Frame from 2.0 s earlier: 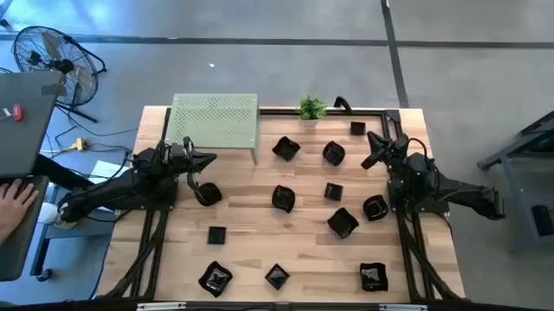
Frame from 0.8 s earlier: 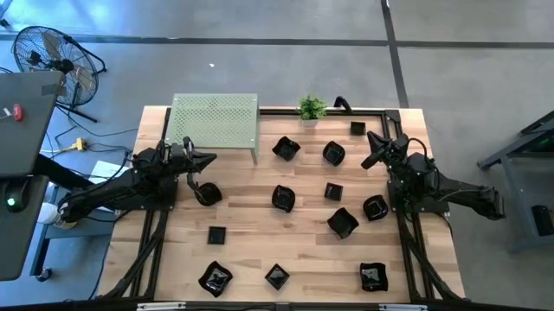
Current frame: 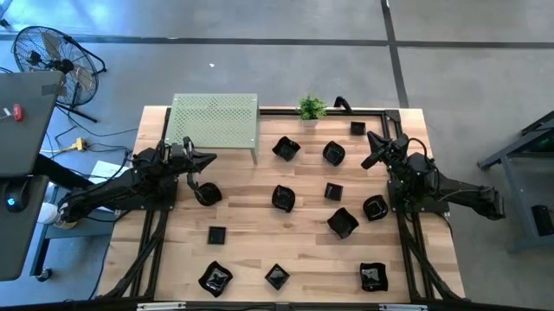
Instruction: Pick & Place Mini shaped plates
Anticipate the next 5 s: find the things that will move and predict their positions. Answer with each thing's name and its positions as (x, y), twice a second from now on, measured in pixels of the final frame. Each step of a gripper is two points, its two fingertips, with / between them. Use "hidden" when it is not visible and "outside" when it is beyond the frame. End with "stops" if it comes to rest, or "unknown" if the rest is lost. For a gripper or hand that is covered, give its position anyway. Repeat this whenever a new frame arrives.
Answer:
robot's left gripper: (218, 157)/(218, 157) (218, 157)/(218, 157) (218, 157)/(218, 157) (218, 157)/(218, 157) (218, 157)/(218, 157) (210, 145)/(210, 145) (219, 148)/(219, 148) (224, 171)/(224, 171) (207, 186)/(209, 190) (204, 185)/(205, 187) (202, 180)/(207, 186)

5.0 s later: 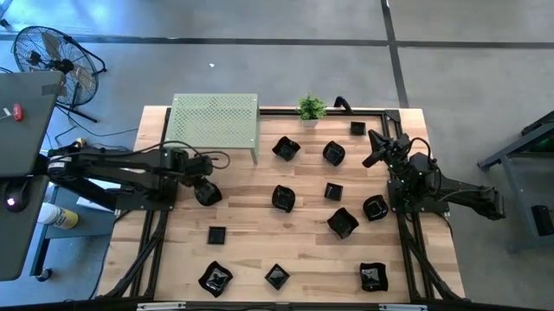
black rounded mini plate: (208, 194) (208, 194) (210, 196) (219, 199) (230, 182) (220, 131) (189, 112) (182, 112) stops
robot's left gripper: (202, 180)/(207, 186) (201, 178)/(208, 184) (202, 187)/(206, 191) (210, 193)/(210, 193) (224, 181)/(224, 181) (209, 135)/(209, 135) (181, 122)/(181, 122) (175, 120)/(175, 120) (175, 120)/(175, 120) (171, 123)/(174, 120) (172, 113)/(173, 112)

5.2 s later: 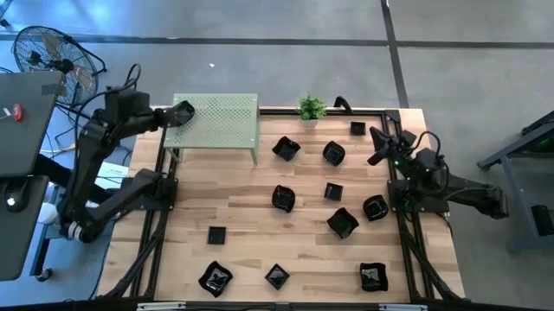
black wavy mini plate: (343, 223) (343, 223) (343, 223) (343, 223) (343, 223) (343, 223) (343, 223) (343, 224) (331, 220) (325, 218) (320, 217)
robot's left gripper: (173, 114)/(173, 114) (186, 118)/(186, 118) (193, 116)/(193, 116) (228, 138)/(228, 138) (236, 161)/(236, 161) (239, 160)/(239, 160) (244, 175)/(244, 175) (243, 174)/(243, 174) (243, 174)/(243, 174) (236, 173)/(236, 173) (237, 173)/(237, 173)
robot's right gripper: (370, 128)/(370, 128) (348, 140)/(348, 140) (341, 146)/(342, 146) (338, 151)/(338, 151) (342, 166)/(343, 166) (348, 206)/(350, 202) (346, 213)/(347, 211) (342, 214)/(342, 214) (335, 210)/(335, 210) (312, 197)/(312, 197) (325, 210)/(329, 206)

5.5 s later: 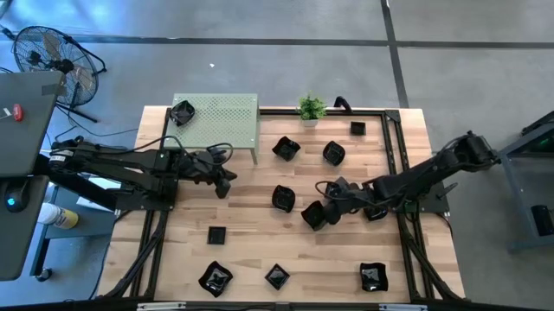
black wavy mini plate: (316, 216) (313, 218) (309, 221) (299, 219) (265, 203) (246, 202) (245, 203) (244, 205) (244, 205) (243, 206) (240, 177)
robot's left gripper: (237, 176)/(237, 176) (237, 176)/(237, 176) (238, 175)/(238, 175) (232, 173)/(232, 173) (225, 181)/(225, 181) (225, 186)/(225, 186) (229, 192)/(229, 192) (237, 189)/(238, 189) (240, 191)/(243, 193) (241, 195)/(241, 195) (239, 172)/(239, 172)
robot's right gripper: (323, 209)/(327, 205) (320, 213)/(323, 210) (320, 212)/(320, 212) (308, 216)/(308, 215) (266, 194)/(266, 194) (252, 195)/(252, 194) (257, 193)/(259, 190) (288, 188)/(288, 188) (314, 171)/(314, 170) stops

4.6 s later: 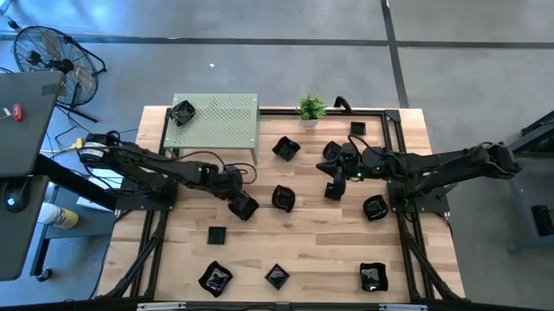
black wavy mini plate: (243, 206) (239, 170) (231, 134) (224, 105) stops
robot's left gripper: (241, 196)/(241, 196) (235, 156)/(235, 156) (222, 101)/(222, 101) (219, 95)/(219, 95) (218, 95)/(220, 96) (217, 91)/(219, 91) (245, 126)/(245, 126) (259, 159)/(259, 159) stops
robot's right gripper: (316, 166)/(316, 166) (316, 167)/(316, 167) (316, 168)/(316, 168) (316, 168)/(316, 168) (316, 168)/(316, 167) (320, 170)/(320, 168) (333, 180)/(335, 179) (346, 187)/(349, 186) (342, 193)/(348, 193) (338, 194)/(343, 194) (339, 194)/(340, 194)

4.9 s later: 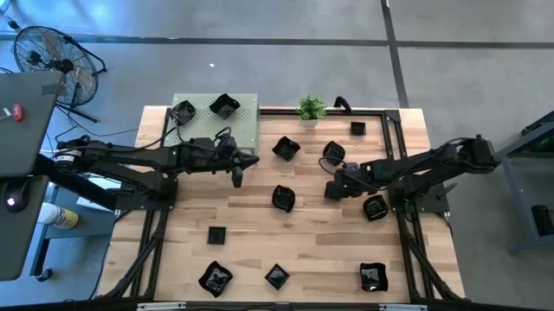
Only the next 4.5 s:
black square mini plate: (333, 192) (332, 194) (331, 196) (330, 196) (328, 198) (327, 198) (326, 195) (313, 172) (300, 149) (296, 141)
robot's left gripper: (260, 159)/(260, 159) (260, 159)/(260, 159) (260, 159)/(260, 159) (260, 159)/(260, 159) (260, 159)/(260, 159) (259, 160)/(259, 160) (259, 160)/(259, 160) (262, 167)/(263, 168) (275, 155)/(277, 159) (279, 142)/(282, 145)
robot's right gripper: (339, 194)/(341, 194) (338, 193)/(338, 193) (337, 195)/(338, 195) (335, 193)/(337, 193) (331, 195)/(333, 195) (329, 195)/(333, 195) (330, 194)/(331, 194) (319, 171)/(319, 171) (306, 141)/(306, 141) (304, 137)/(304, 137)

